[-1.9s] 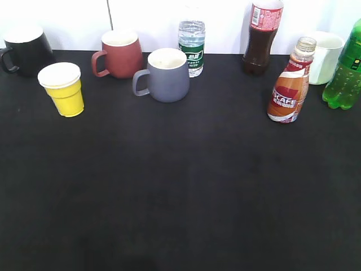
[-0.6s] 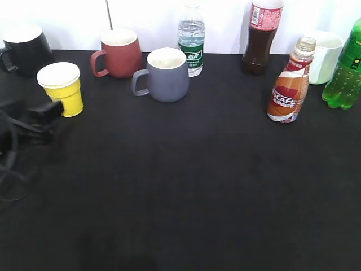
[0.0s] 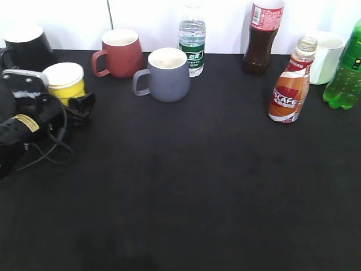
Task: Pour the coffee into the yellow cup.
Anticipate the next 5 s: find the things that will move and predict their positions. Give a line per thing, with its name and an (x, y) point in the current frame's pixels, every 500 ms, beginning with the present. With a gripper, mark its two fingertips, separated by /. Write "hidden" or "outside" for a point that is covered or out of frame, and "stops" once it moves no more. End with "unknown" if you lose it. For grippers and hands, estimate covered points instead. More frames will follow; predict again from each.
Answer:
yellow paper cup: (67, 89) (144, 82) (176, 88) (180, 96) (180, 96) (180, 96) (187, 98) (225, 105) (261, 112) stops
Nescafe coffee bottle: (290, 82) (290, 82) (290, 82) (290, 82) (291, 81) (293, 79) (296, 75) (305, 59) (313, 44) (313, 42) (313, 41)
robot's left gripper: (73, 95)/(93, 98) (143, 80)/(156, 92) (193, 108)/(202, 125) (193, 108)/(202, 125) (193, 108)/(202, 124) (193, 108)/(202, 124) (197, 110)/(207, 127) (252, 118)/(264, 140) (267, 126)/(279, 150) stops
robot's right gripper: outside outside outside outside (283, 105)/(312, 99) (270, 96)/(292, 90) (275, 84)/(298, 75) (290, 58)/(315, 30) (292, 56)/(307, 17) (299, 49)/(311, 10) (298, 46)/(310, 7)

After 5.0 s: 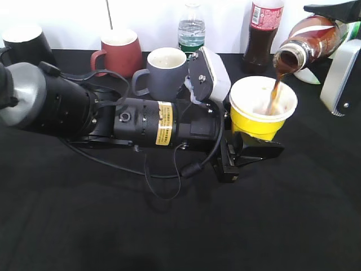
yellow paper cup: (261, 112) (262, 112) (263, 117) (262, 117) (212, 75) (79, 43) (89, 80) (89, 84) stops
Nescafe coffee bottle: (313, 41) (313, 42) (314, 41) (308, 45) (313, 29) (320, 26) (322, 20) (322, 21) (312, 54) (291, 69) (284, 75)
robot's left gripper: (267, 126)/(279, 150) (269, 126)/(281, 150) (271, 132)/(283, 156) (266, 133)/(278, 157) (240, 104)/(251, 124) (91, 49)/(106, 56) (99, 86)/(112, 93) (94, 91)/(113, 100) (73, 73)/(95, 87) (76, 65)/(96, 80) (73, 126)/(99, 137)
robot's right gripper: (298, 46)/(310, 7) (299, 45)/(309, 6) (303, 42)/(312, 3) (302, 41)/(312, 2) (281, 47)/(306, 23) (286, 36)/(313, 20) (290, 33)/(317, 18) (290, 31)/(317, 16) (280, 78)/(303, 72) (260, 96)/(286, 92) (311, 106)/(345, 98)

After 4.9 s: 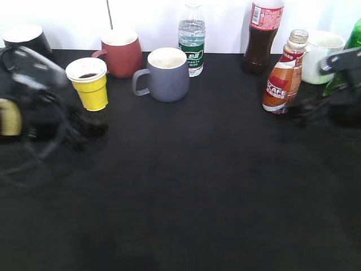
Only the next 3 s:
robot's left gripper: (81, 111)/(102, 126) (21, 87)/(58, 91) outside stops
robot's right gripper: (288, 111)/(318, 104) (332, 89)/outside outside stops

